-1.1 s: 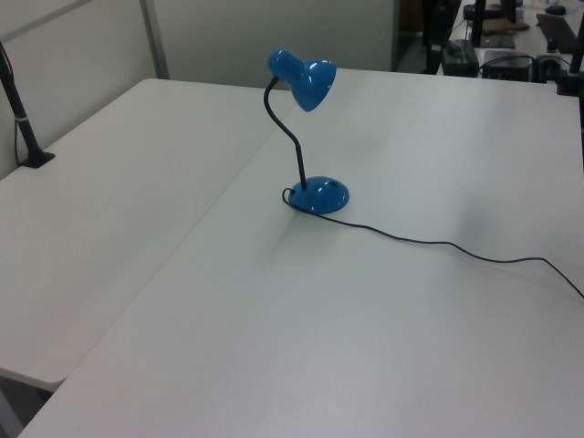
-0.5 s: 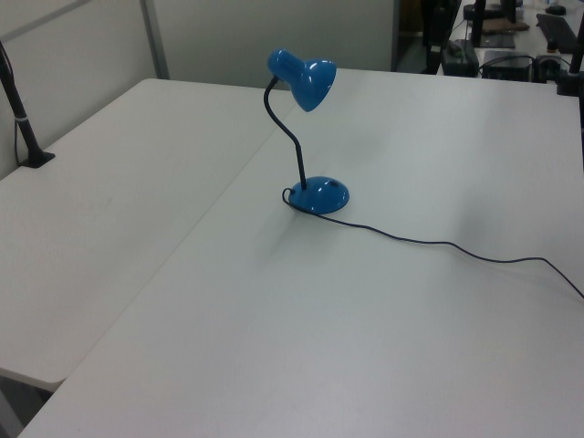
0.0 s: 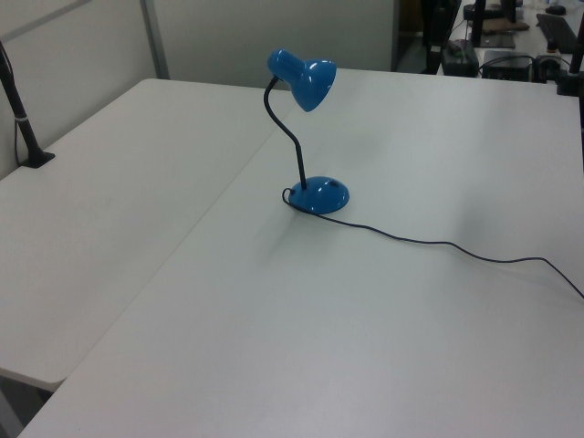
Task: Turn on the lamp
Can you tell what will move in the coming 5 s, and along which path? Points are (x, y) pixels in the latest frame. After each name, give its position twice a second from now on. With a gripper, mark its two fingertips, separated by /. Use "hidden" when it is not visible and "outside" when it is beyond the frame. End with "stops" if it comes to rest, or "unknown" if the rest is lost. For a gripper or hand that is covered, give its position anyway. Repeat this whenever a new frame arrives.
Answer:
gripper: (441, 49)/(434, 63) (439, 58)/(443, 74) (422, 100)/(426, 113) (380, 139)/(380, 139) (345, 165)/(345, 166) (333, 173)/(333, 173) (330, 180)/(330, 181) (329, 181)/(328, 181) (352, 185)/(352, 186) (411, 145)/(415, 154) (430, 76)/(425, 87)

